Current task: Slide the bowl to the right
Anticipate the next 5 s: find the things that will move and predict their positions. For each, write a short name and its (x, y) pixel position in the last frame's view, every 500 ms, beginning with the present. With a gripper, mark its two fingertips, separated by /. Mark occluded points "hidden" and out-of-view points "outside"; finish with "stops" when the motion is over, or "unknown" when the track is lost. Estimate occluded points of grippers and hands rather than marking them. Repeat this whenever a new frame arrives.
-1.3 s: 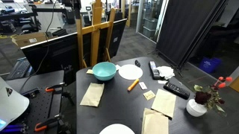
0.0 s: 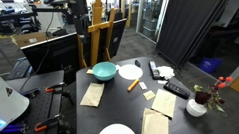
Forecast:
teal bowl: (104, 71) (104, 71) (104, 71) (104, 71) (104, 71) (104, 71) (104, 71) (106, 70) (107, 70) (110, 73) (115, 79)
gripper: (85, 42)/(87, 37) (93, 59)/(94, 51) (99, 70)/(99, 62) (102, 75)/(100, 66) (102, 77)/(101, 68) (106, 79)/(105, 70) (107, 83)/(106, 74) (107, 82)/(106, 78) (108, 79)/(108, 78) (111, 79)/(111, 78) (117, 89)/(117, 88)

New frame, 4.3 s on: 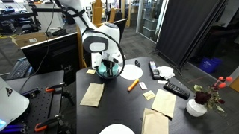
teal bowl: (108, 70) (113, 76) (118, 82) (122, 90) (121, 96) (119, 101) (118, 103) stops
gripper: (109, 78)/(109, 77) (114, 84)/(114, 83) (120, 94)/(120, 93) (120, 103)/(120, 101) (119, 111)/(119, 109) (119, 119)/(119, 115) (118, 128)/(118, 114) (125, 126)/(123, 106) (130, 112)/(124, 94) (126, 94)/(117, 78) (120, 85)/(110, 69)

